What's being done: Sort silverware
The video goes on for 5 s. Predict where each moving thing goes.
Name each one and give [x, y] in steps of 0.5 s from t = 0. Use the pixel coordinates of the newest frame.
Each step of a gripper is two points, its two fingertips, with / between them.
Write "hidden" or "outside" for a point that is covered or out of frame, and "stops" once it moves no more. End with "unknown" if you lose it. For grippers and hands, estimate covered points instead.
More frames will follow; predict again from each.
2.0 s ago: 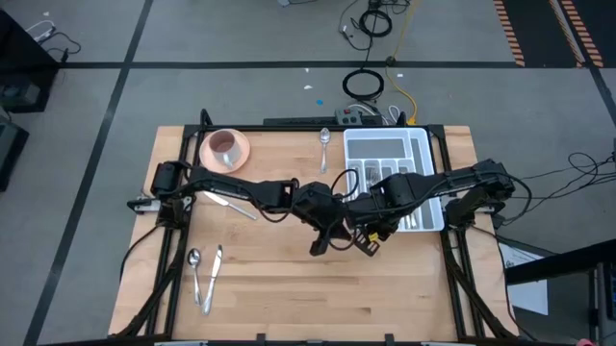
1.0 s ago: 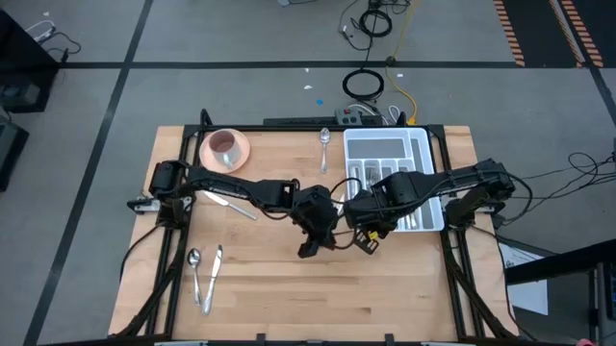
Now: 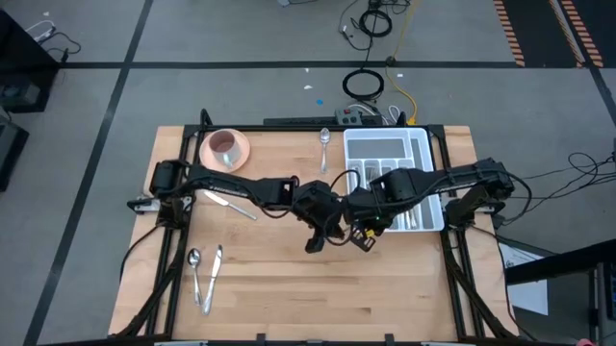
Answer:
silver spoon: hidden hidden hidden [352, 211] [354, 210] [364, 210] [386, 206] [404, 201] [409, 198] stops
robot's left gripper: [344, 236]/[343, 239] [343, 235]/[343, 235] [348, 223]/[348, 223] [358, 217]/[357, 218] [360, 219]/[360, 219] [358, 219]/[355, 227] [315, 204]/[312, 220] [308, 202]/[305, 220] [307, 198]/[305, 216] stops
robot's right gripper: [371, 226]/[371, 226] [368, 226]/[369, 223] [356, 209]/[364, 200] [371, 197]/[378, 187] [372, 190]/[376, 185] [372, 191]/[372, 191] [389, 200]/[389, 200] [406, 187]/[406, 187] [407, 177]/[407, 177] [403, 172]/[403, 172] [403, 183]/[403, 183]

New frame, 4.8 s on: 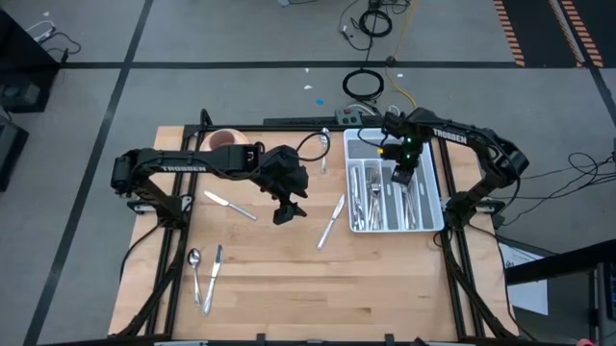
silver spoon: [195, 275] [195, 275] [195, 275] [195, 275] [195, 275] [195, 275] [195, 275] [195, 275] hidden [251, 240] [282, 247]
robot's left gripper: [307, 197]/[306, 215] [307, 196]/[306, 214] [307, 196]/[306, 214] [289, 184]/[292, 202] [235, 215]/[236, 232] [205, 253]/[223, 257] [189, 269]/[207, 271] [195, 266]/[203, 267] [208, 266]/[209, 266] [253, 235]/[253, 235] [285, 237]/[285, 237]
robot's right gripper: [401, 180]/[401, 180] [405, 180]/[405, 179] [404, 180]/[409, 174] [400, 156]/[407, 150] [392, 145]/[398, 138] [384, 154]/[389, 145] [377, 161]/[383, 152] [375, 169]/[380, 160] [371, 171]/[376, 162] [349, 180]/[350, 171] [337, 186]/[334, 175]

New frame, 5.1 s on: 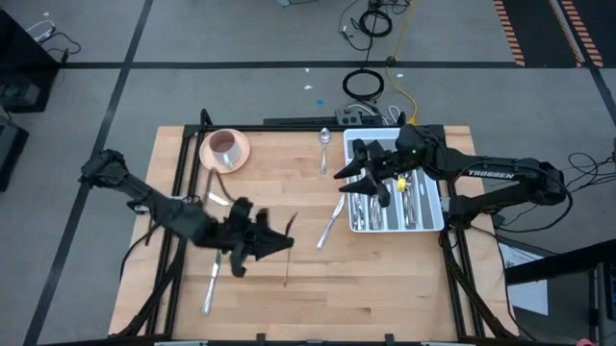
silver spoon: [288, 249] [300, 243] [307, 237] [306, 246] [310, 238] [314, 236] [315, 237] [320, 241] [348, 237] [367, 210] [382, 182]
robot's left gripper: [293, 244]/[293, 245] [304, 241]/[303, 242] [310, 234]/[309, 235] [310, 245]/[309, 246] [315, 237]/[314, 237] [320, 232]/[319, 233] [320, 231]/[320, 232] [328, 229]/[320, 231] [322, 232]/[307, 236] [326, 232]/[313, 235] [326, 234]/[314, 237]
robot's right gripper: [338, 188]/[334, 177] [352, 194]/[343, 180] [343, 202]/[333, 187] [326, 212]/[316, 199] [328, 214]/[317, 201] [324, 213]/[318, 205] [320, 210]/[320, 209] [321, 211]/[321, 211] [348, 204]/[348, 204] [369, 168]/[369, 168] [377, 152]/[377, 152]

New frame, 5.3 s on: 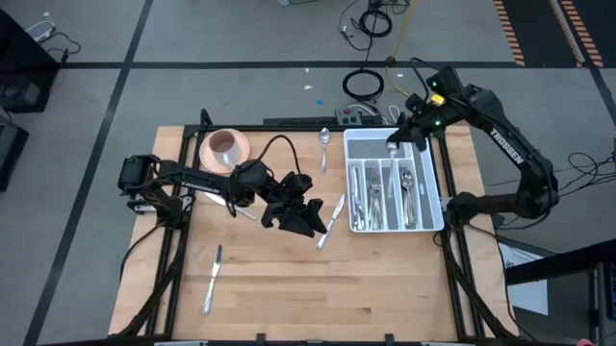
silver spoon: [391, 169] [406, 182] [407, 186] [407, 191] [407, 193] [407, 195] [403, 195] [398, 193] [400, 194] [403, 196] [407, 198]
robot's right gripper: [387, 139]/[387, 139] [401, 153]/[401, 153] [401, 167]/[401, 167] [406, 165]/[406, 165] [406, 167]/[406, 167] [406, 170]/[406, 170] [405, 169]/[407, 168] [404, 170]/[408, 167] [405, 169]/[406, 169] [416, 176]/[416, 176] [407, 173]/[407, 173]

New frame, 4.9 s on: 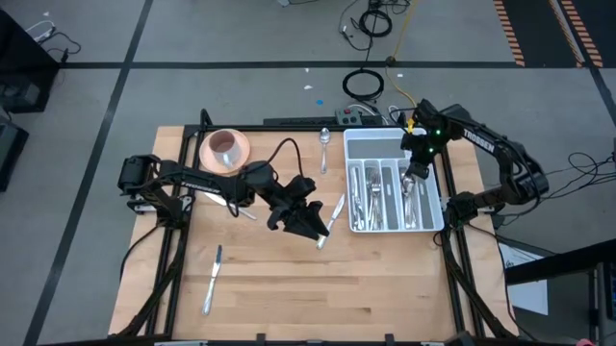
robot's left gripper: [328, 236]/[319, 239] [329, 235]/[319, 239] [329, 235]/[319, 239] [329, 235]/[319, 239] [326, 235]/[327, 237] [267, 223]/[275, 232] [237, 214]/[251, 218] [236, 181]/[247, 188] [240, 198]/[243, 210] [237, 202]/[238, 214] [242, 199]/[240, 212]
robot's right gripper: [407, 173]/[407, 173] [405, 176]/[405, 176] [407, 176]/[408, 175] [406, 177]/[408, 173] [398, 145]/[399, 140] [408, 150]/[410, 144] [410, 158]/[411, 152] [406, 153]/[407, 147] [398, 156]/[399, 150] [392, 156]/[393, 150] [391, 154]/[392, 149]

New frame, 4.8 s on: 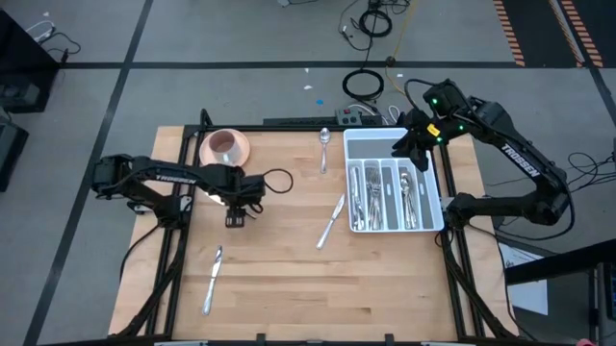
silver table knife: [230, 205] [231, 205] [236, 205] [252, 205] [261, 205] [261, 205] [260, 206] [259, 210] [266, 208] [283, 205] [295, 203]
robot's left gripper: [242, 199]/[242, 212] [245, 203]/[242, 215] [243, 213]/[243, 214] [261, 207]/[261, 207] [286, 191]/[286, 191] [255, 165]/[255, 165] [251, 172]/[251, 172] stops
robot's right gripper: [391, 154]/[392, 149] [391, 154]/[392, 149] [391, 154]/[392, 149] [391, 154]/[392, 149] [359, 168]/[360, 161] [297, 206]/[295, 198] [282, 208]/[281, 200] [290, 208]/[289, 206] [295, 207]/[295, 207] [309, 205]/[309, 205] [322, 194]/[322, 194]

